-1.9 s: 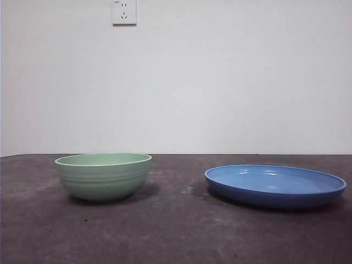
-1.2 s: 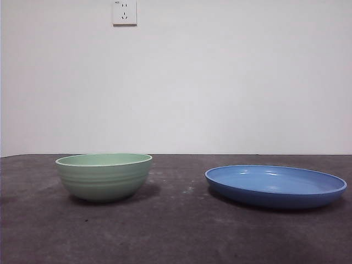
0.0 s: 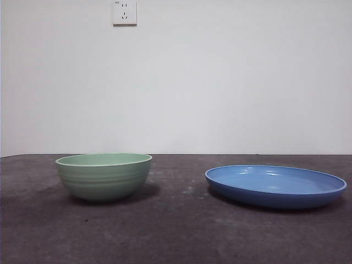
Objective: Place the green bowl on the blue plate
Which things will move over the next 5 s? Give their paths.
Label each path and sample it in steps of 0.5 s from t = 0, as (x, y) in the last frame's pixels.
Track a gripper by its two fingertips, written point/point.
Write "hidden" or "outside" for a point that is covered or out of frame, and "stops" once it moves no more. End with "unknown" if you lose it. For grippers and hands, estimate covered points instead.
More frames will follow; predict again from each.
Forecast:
green bowl: (103, 177) (103, 177) (103, 177) (103, 177) (103, 177) (103, 177) (103, 176) (108, 171) (169, 110) (222, 115) (260, 158)
left gripper: outside outside (15, 47)/(53, 15) (39, 86)/(77, 70) (51, 142)/(89, 136) (52, 171)/(89, 167) (64, 168)/(73, 167) (70, 161)/(79, 161) (130, 104)/(138, 103) (182, 112)/(189, 110) (218, 152)/(224, 152)

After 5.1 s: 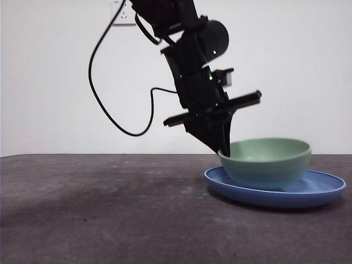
green bowl: (265, 163) (267, 171) stops
left gripper: (223, 157)/(229, 157) (224, 164)/(231, 161) (214, 159)/(237, 155) (202, 85)/(224, 77) outside outside (61, 8)/(91, 0) outside outside outside outside
right gripper: outside outside outside outside outside outside outside outside outside (344, 89)/(351, 100) (329, 143)/(351, 152)

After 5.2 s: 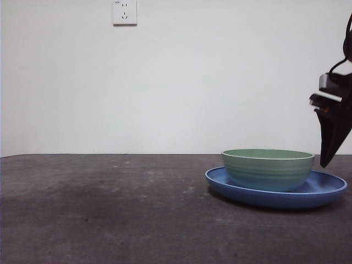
green bowl: (268, 172) (268, 172) (264, 167) (236, 145) (192, 136) (162, 159) (157, 170) stops
blue plate: (276, 186) (276, 186) (273, 183) (244, 161) (198, 153) (165, 177) (159, 188) stops
right gripper: (323, 167)/(351, 175) (326, 183)/(338, 186) (325, 174)/(331, 176) (296, 151)/(302, 153) (253, 145)/(258, 147) (223, 170)/(229, 172) (220, 163)/(230, 167) (242, 101)/(259, 110) (272, 48)/(289, 60) outside outside

